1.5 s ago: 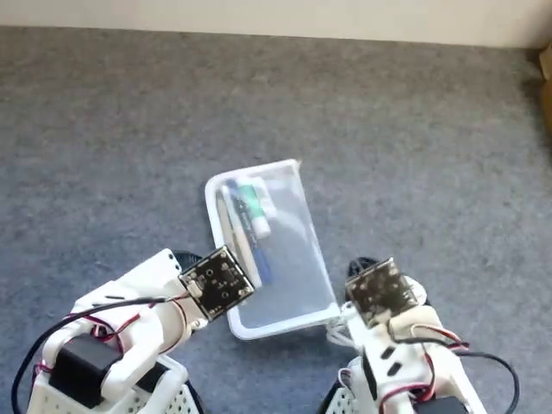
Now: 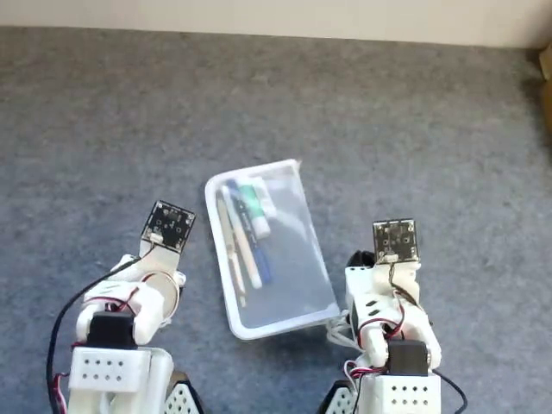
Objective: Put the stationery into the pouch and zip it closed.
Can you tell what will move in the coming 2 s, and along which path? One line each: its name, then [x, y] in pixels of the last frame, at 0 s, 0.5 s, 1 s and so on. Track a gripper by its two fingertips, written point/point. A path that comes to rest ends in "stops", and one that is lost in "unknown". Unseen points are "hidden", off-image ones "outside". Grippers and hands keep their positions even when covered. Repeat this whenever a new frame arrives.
left gripper: [169, 278]/[164, 275] [161, 292]/[156, 289] [163, 301]/[158, 298] stops
right gripper: [362, 259]/[355, 260] [362, 259]/[355, 260] [364, 292]/[357, 293] stops

